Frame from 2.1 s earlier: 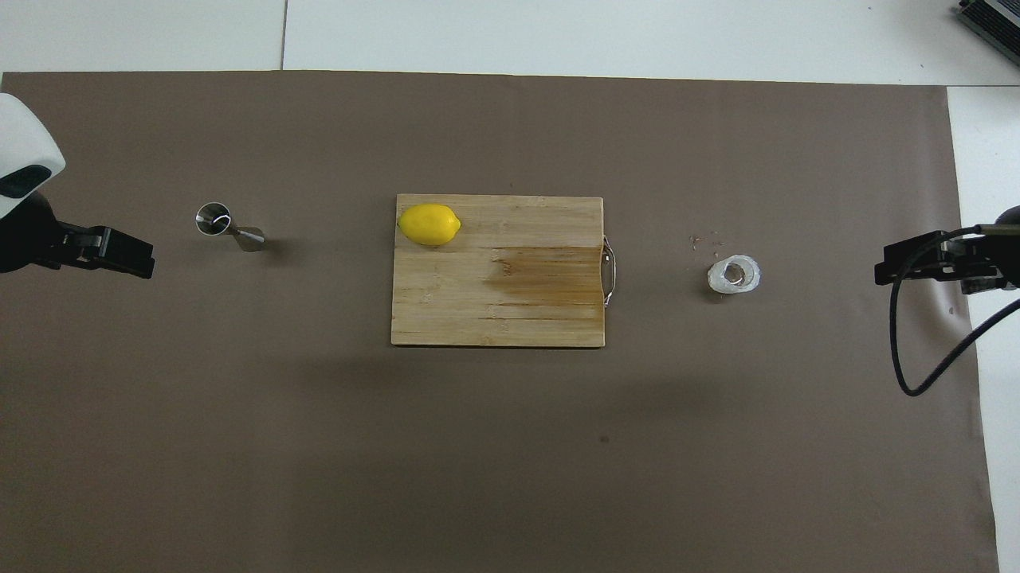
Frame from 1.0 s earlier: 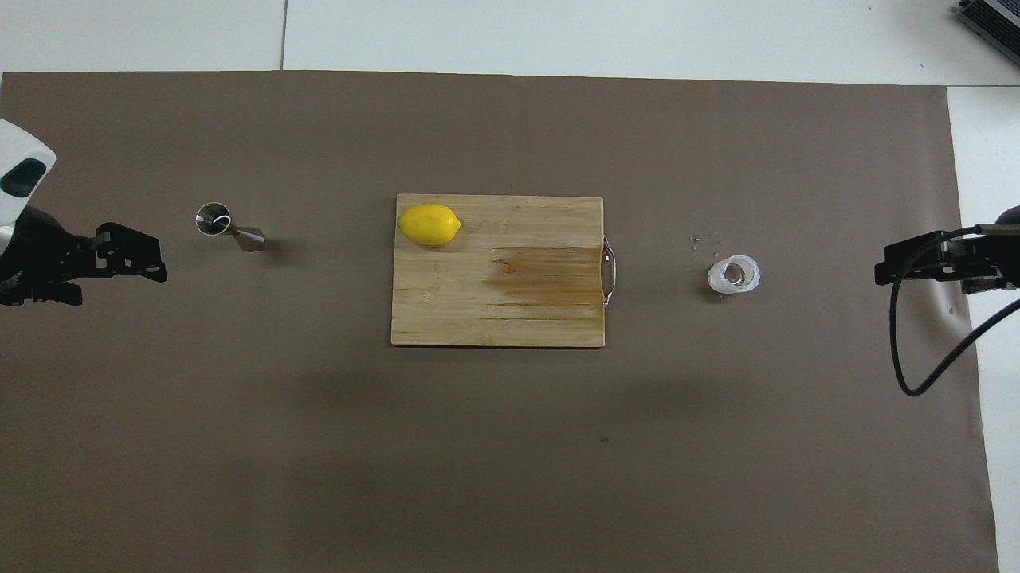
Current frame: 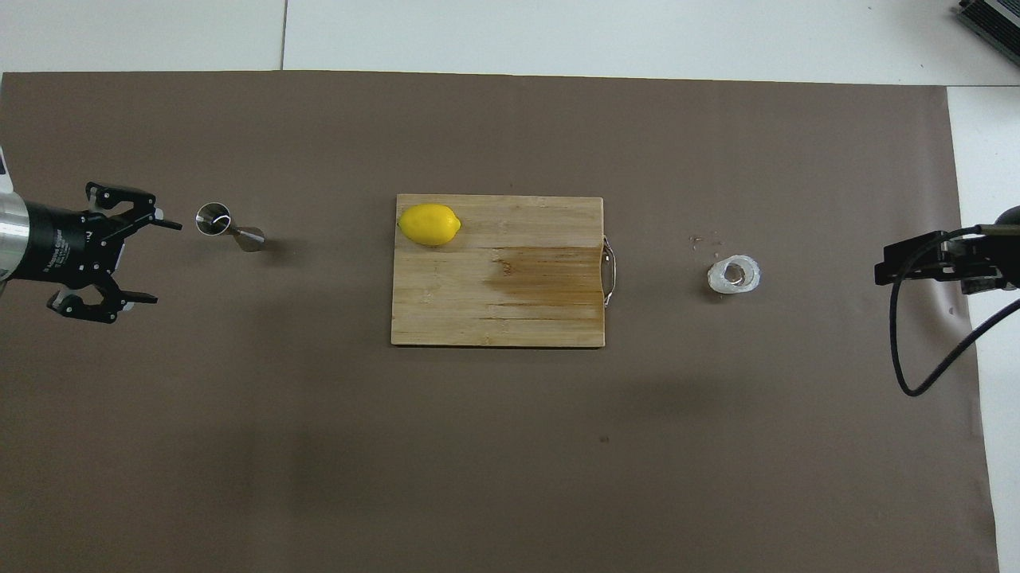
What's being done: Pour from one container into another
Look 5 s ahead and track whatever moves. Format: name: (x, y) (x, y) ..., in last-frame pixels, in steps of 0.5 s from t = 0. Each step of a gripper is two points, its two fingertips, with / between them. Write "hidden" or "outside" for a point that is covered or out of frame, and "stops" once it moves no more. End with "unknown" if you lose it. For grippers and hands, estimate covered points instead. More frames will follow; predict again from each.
steel jigger: (228, 226) (228, 226) (228, 226) (228, 226) (228, 226) (228, 226) (228, 226) (228, 226) (226, 222) (222, 208) (239, 192)
robot's left gripper: (172, 226)/(150, 294) (164, 203)/(183, 269) (151, 202)/(195, 248) (174, 214)/(222, 246) (183, 215)/(232, 243) (188, 211)/(237, 240) (193, 209)/(241, 239) (204, 212)/(235, 230) (205, 212)/(233, 229) (206, 211)/(231, 226) (199, 173)/(226, 191)

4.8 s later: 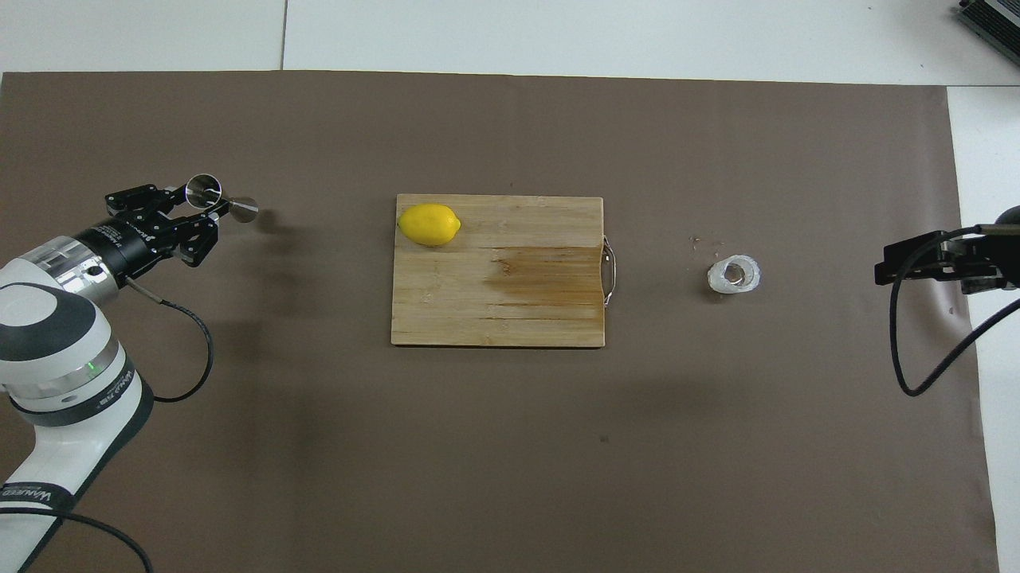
steel jigger: (218, 199) (280, 178) (402, 207) (477, 234) (532, 240) stops
robot's left gripper: (194, 184)/(221, 201) (264, 162)/(290, 181) (391, 191)/(418, 213) (463, 218)/(491, 239) (518, 227)/(545, 246) (528, 226)/(554, 243) (532, 232)/(557, 249) (531, 232)/(556, 249) (530, 234)/(553, 251) (524, 231)/(551, 250) (511, 226)/(559, 258)

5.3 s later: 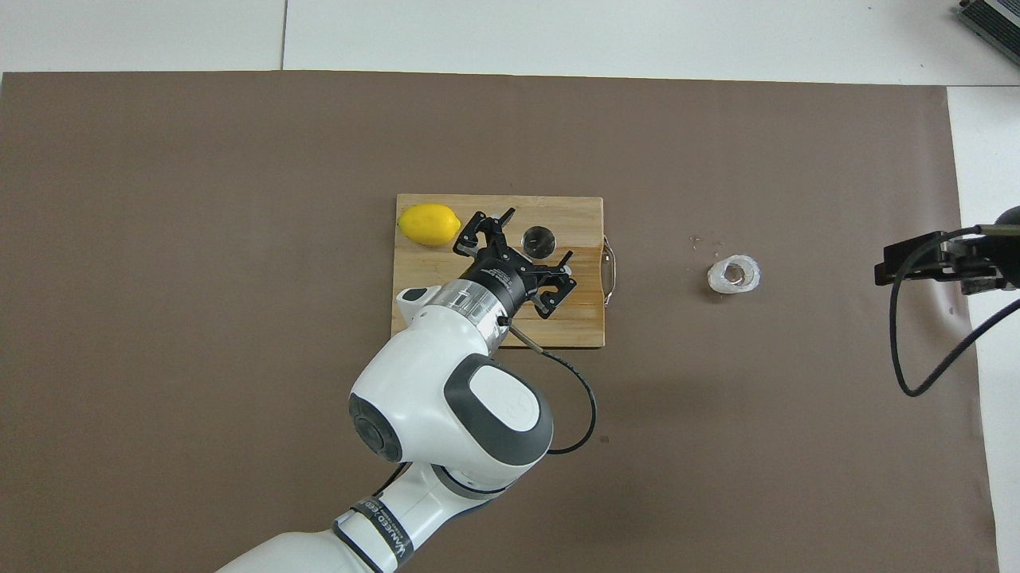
small clear cup: (733, 275) (733, 275) (733, 275) (733, 275) (733, 275) (733, 275) (733, 275) (733, 275) (732, 275) (713, 263) (670, 249)
robot's left gripper: (512, 212)/(566, 250) (504, 193)/(554, 237) (484, 156)/(527, 209) (479, 168)/(494, 235) (422, 179)/(409, 244) (364, 191)/(320, 240) (286, 212)/(223, 236) (235, 216)/(163, 225) (199, 223)/(117, 227) (190, 241)/(106, 245) (179, 280)/(93, 283)
robot's right gripper: (964, 283)/(882, 275) (978, 294)/(902, 309) (975, 261)/(919, 306) (897, 254)/(869, 308) (826, 240)/(813, 292) (771, 247)/(766, 299) (731, 247)/(728, 299) (723, 254)/(722, 306) (718, 259)/(717, 292) (699, 255)/(697, 283) (654, 237)/(648, 266)

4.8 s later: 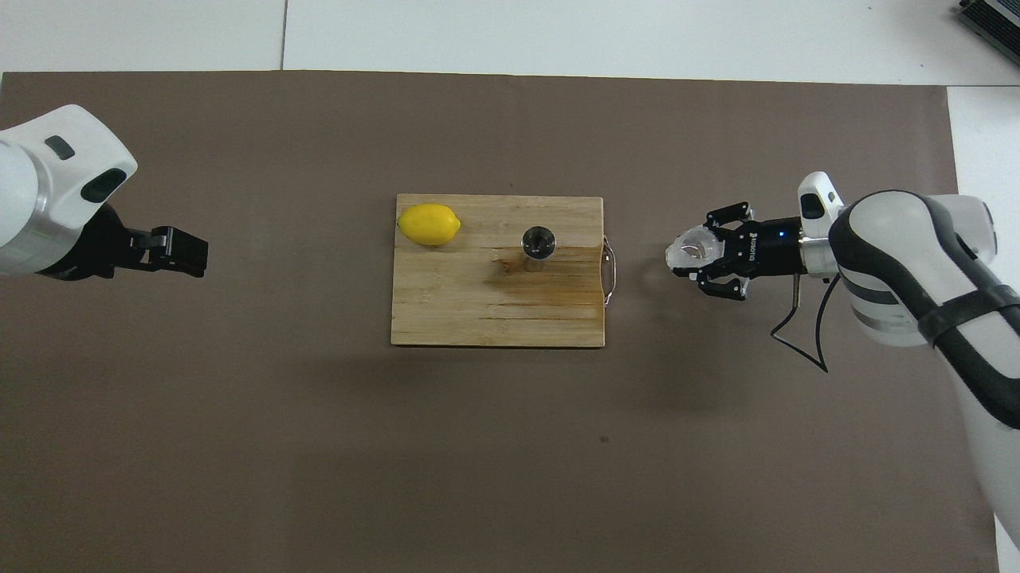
small clear cup: (693, 251) (645, 247) (596, 247) (570, 242) (563, 245) hidden hidden hidden hidden hidden hidden
robot's left gripper: (195, 267)/(110, 269) (171, 278)/(86, 284) (163, 267)/(77, 273) (158, 269)/(71, 275) (137, 269)/(51, 279) (133, 270)/(46, 280) stops
robot's right gripper: (675, 241)/(671, 269) (637, 241)/(629, 270) (606, 239)/(595, 270) (584, 228)/(573, 260) (580, 227)/(573, 260) (585, 220)/(577, 253) (584, 211)/(579, 244) (582, 207)/(579, 241) (577, 209)/(575, 243) stops

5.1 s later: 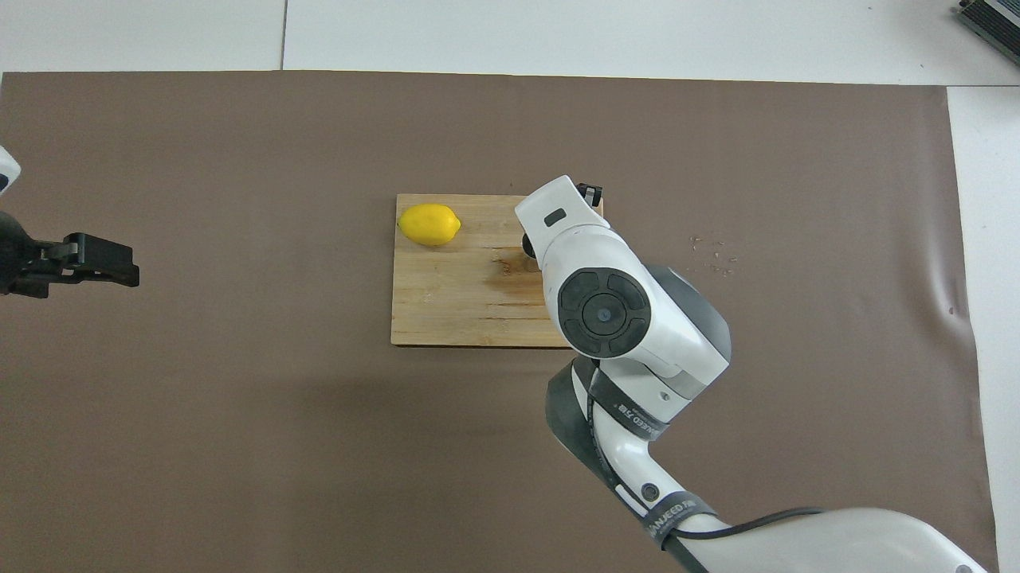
small clear cup: hidden (558, 239) (596, 219) (662, 219) (706, 243) (722, 264) stops
robot's right gripper: (576, 208)/(568, 241) (577, 211)/(566, 243) (606, 202)/(597, 235) (666, 203)/(660, 234) (697, 227)/(693, 257) (713, 249)/(709, 278) (718, 234)/(710, 286) (721, 232)/(711, 289) (750, 235)/(732, 292) (794, 268)/(750, 313) (834, 300)/(765, 315)

